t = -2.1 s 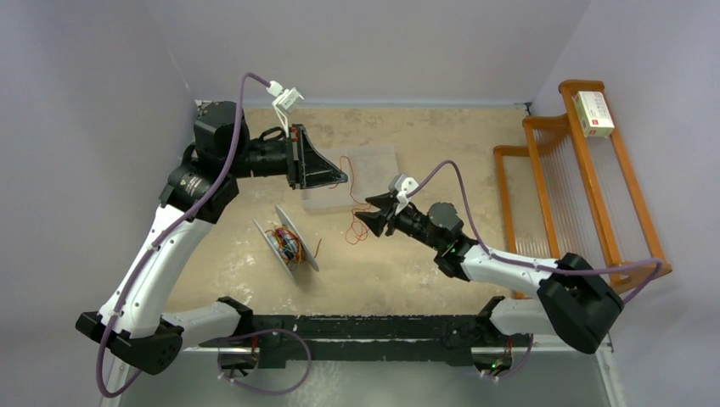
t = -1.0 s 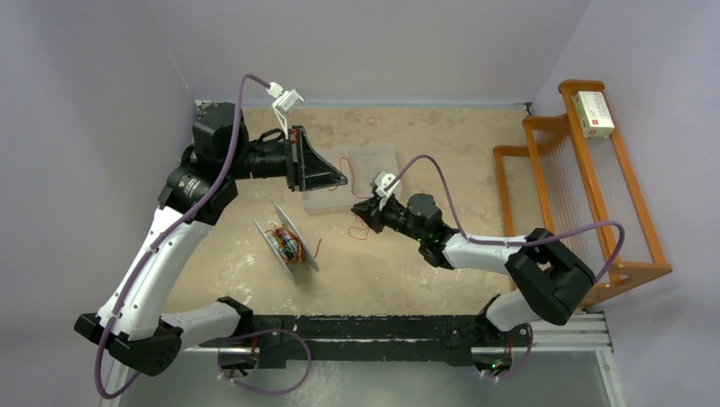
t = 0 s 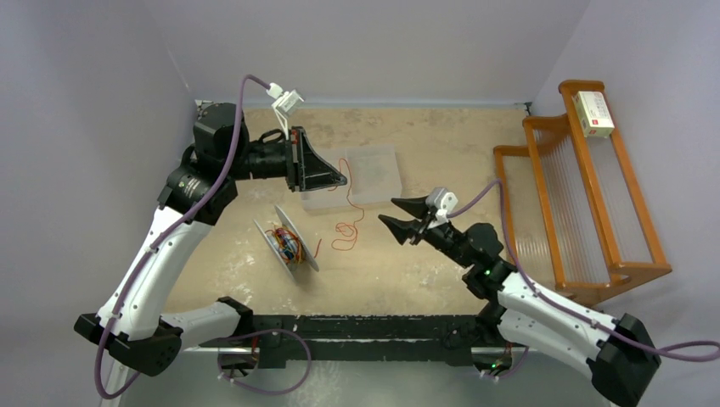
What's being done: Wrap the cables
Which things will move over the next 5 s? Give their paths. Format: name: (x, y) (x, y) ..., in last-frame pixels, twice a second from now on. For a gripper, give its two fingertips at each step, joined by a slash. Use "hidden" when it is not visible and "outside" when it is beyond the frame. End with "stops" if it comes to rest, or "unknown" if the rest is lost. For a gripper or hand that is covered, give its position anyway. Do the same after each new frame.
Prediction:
robot's right gripper: (379, 214)/(390, 199) (388, 234)/(397, 225) (371, 238)/(378, 227) (358, 234)/(363, 220) (357, 234)/(362, 221) (372, 241)/(377, 226) (367, 242)/(371, 231) (358, 232)/(362, 221) (357, 232)/(361, 221) (351, 236)/(354, 226) (352, 227)/(352, 227)

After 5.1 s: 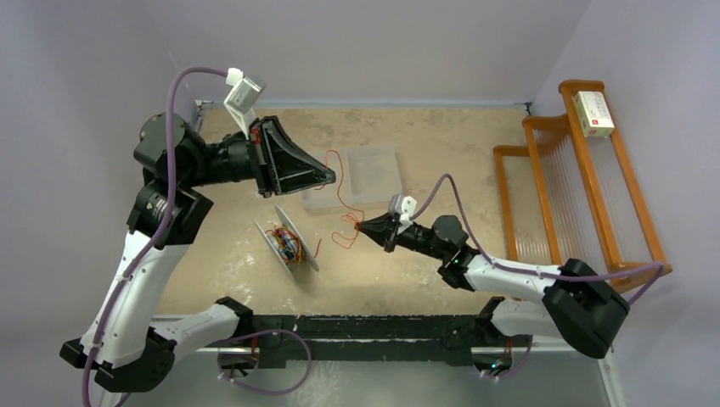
thin orange cable: (352, 212) (352, 190) (337, 178) (296, 168) (289, 174) (276, 191) (287, 216) (306, 244) (324, 269) stops
robot's left gripper: (334, 174)/(334, 175) (309, 190)/(309, 191) (245, 196)/(246, 197) (176, 184)/(178, 185) (141, 187)/(142, 188) (158, 182)/(159, 183) (222, 157)/(223, 158) (275, 167)/(275, 168) (310, 192)/(310, 194) stops
robot's right gripper: (355, 224)/(355, 224) (398, 188)/(398, 188) (424, 159)/(424, 159) (429, 156)/(429, 156) (433, 155)/(433, 155) (430, 159)/(435, 162) (432, 152)/(441, 155) (421, 150)/(432, 142) (393, 189)/(397, 158) (352, 206)/(347, 173) (325, 214)/(318, 187)

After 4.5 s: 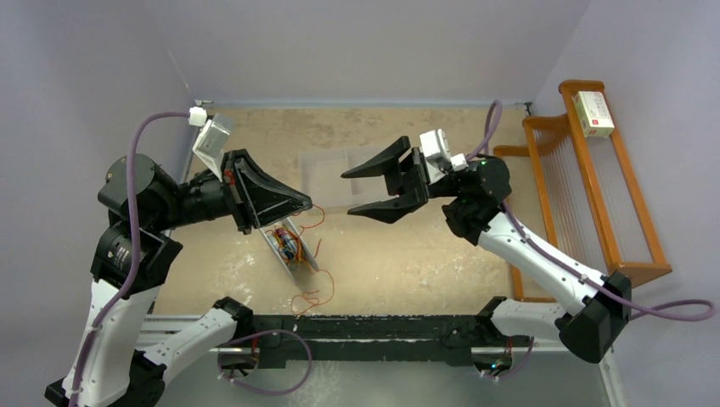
thin orange cable: (324, 270) (324, 269) (323, 268) (322, 268) (358, 247) (395, 226) (393, 226) stops
grey cable spool: (287, 242) (287, 242) (287, 242) (287, 242) (287, 242) (287, 242) (287, 242) (287, 242) (287, 242) (293, 239) (301, 235)
robot's left gripper: (312, 198)/(312, 199) (314, 196)/(315, 197) (313, 196)/(314, 197) (308, 187)/(311, 194) (258, 164)/(278, 173) (257, 195)/(277, 195) (244, 237)/(263, 231) (256, 245)/(276, 238) (268, 243)/(277, 240) (268, 241)/(270, 241) (275, 230)/(277, 230)
robot's right gripper: (349, 208)/(342, 175) (324, 214)/(317, 188) (316, 213)/(311, 199) (316, 207)/(316, 207) (355, 184)/(355, 184) (394, 136)/(394, 136) (361, 164)/(361, 164) (365, 173)/(365, 173) (366, 180)/(366, 180) (365, 181)/(365, 181) (373, 178)/(373, 178)

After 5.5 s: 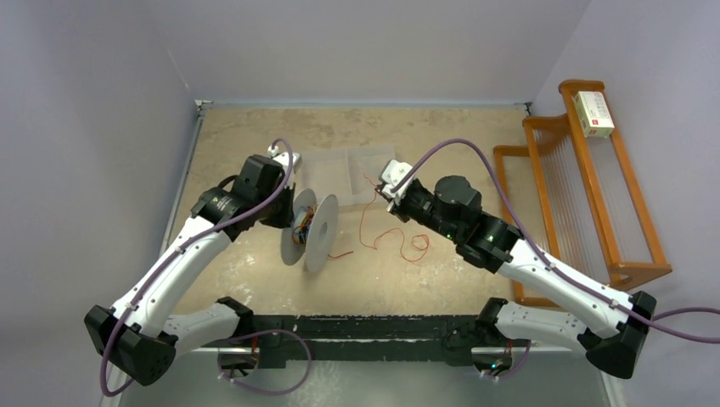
grey cable spool: (309, 230) (322, 241) stops
robot's left gripper: (292, 218)/(294, 218) (309, 227)/(310, 228) (315, 228)/(316, 230) (319, 226)/(322, 228) (312, 222)/(319, 227) (308, 222)/(316, 227) (312, 222)/(319, 227) (313, 224)/(321, 229) (315, 223)/(323, 229) (318, 223)/(323, 226) (318, 222)/(320, 223)
robot's right gripper: (376, 187)/(376, 187) (378, 192)/(378, 192) (378, 200)/(378, 200) (366, 206)/(366, 206) (349, 204)/(349, 204) (342, 210)/(342, 210) (336, 212)/(336, 212) (332, 214)/(332, 214) stops

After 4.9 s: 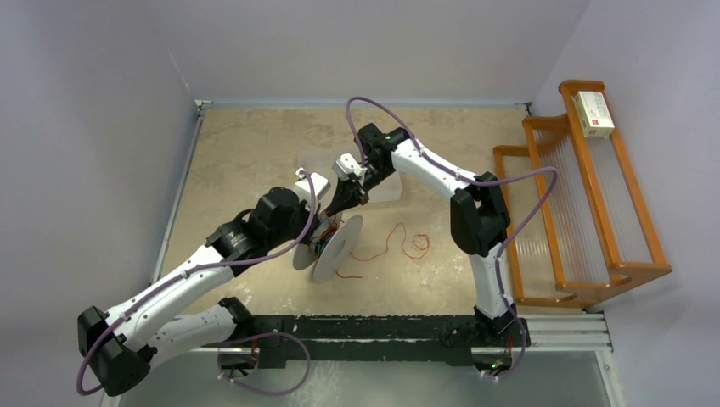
thin orange cable: (388, 241) (388, 241) (388, 240) (388, 240) (388, 240) (389, 240) (387, 240) (384, 240) (376, 237) (362, 233) (358, 233)
grey cable spool: (326, 243) (326, 244) (327, 244) (328, 245) (328, 247) (327, 249) (324, 247) (319, 243) (316, 229) (316, 208) (317, 205)
robot's left gripper: (318, 222)/(320, 223) (319, 223)/(320, 224) (318, 222)/(325, 227) (317, 222)/(325, 228) (320, 223)/(323, 225) (322, 224)/(323, 225) (321, 225)/(322, 226) (314, 223)/(316, 224) (306, 199)/(308, 200) (302, 175)/(303, 176) (305, 175)/(306, 176)
robot's right gripper: (326, 214)/(326, 214) (329, 219)/(329, 219) (327, 208)/(327, 208) (326, 217)/(326, 217) (327, 222)/(327, 222) (327, 222)/(327, 221) (337, 212)/(335, 207) (369, 195)/(371, 190) (379, 215)/(390, 199) (376, 229)/(386, 207) (364, 243)/(370, 221)

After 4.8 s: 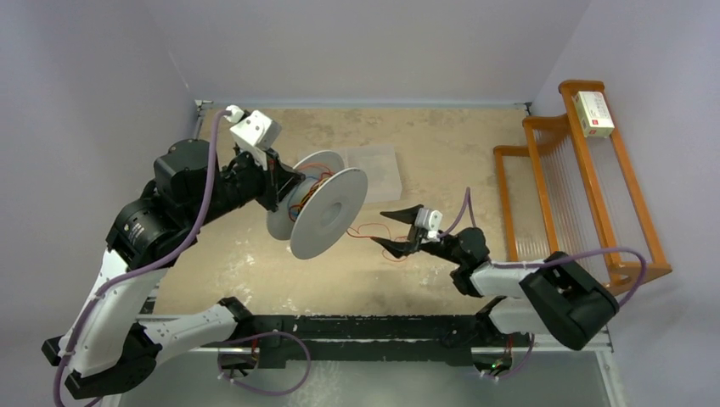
thin orange cable: (358, 233) (358, 234) (359, 233) (360, 232) (358, 231) (354, 225) (343, 224) (330, 227) (324, 225) (328, 222) (339, 218)
grey cable spool: (316, 205) (318, 205) (317, 204) (315, 203) (314, 200) (307, 191) (301, 177) (299, 168) (296, 178) (299, 193) (306, 210)
robot's left gripper: (302, 173)/(304, 174) (305, 173)/(307, 174) (304, 173)/(306, 174) (300, 172)/(302, 174) (299, 170)/(301, 171) (286, 160)/(287, 161) (277, 152)/(279, 153) (272, 148)/(274, 148) (276, 156)/(278, 156) (286, 170)/(288, 171) (308, 195)/(310, 196)
robot's right gripper: (370, 236)/(379, 213) (353, 252)/(358, 233) (353, 242)/(358, 221) (356, 235)/(362, 213) (344, 233)/(348, 217) (349, 234)/(349, 233) (350, 242)/(350, 242) (321, 232)/(321, 232) (297, 211)/(297, 211) (299, 209)/(299, 209) (326, 191)/(326, 189)

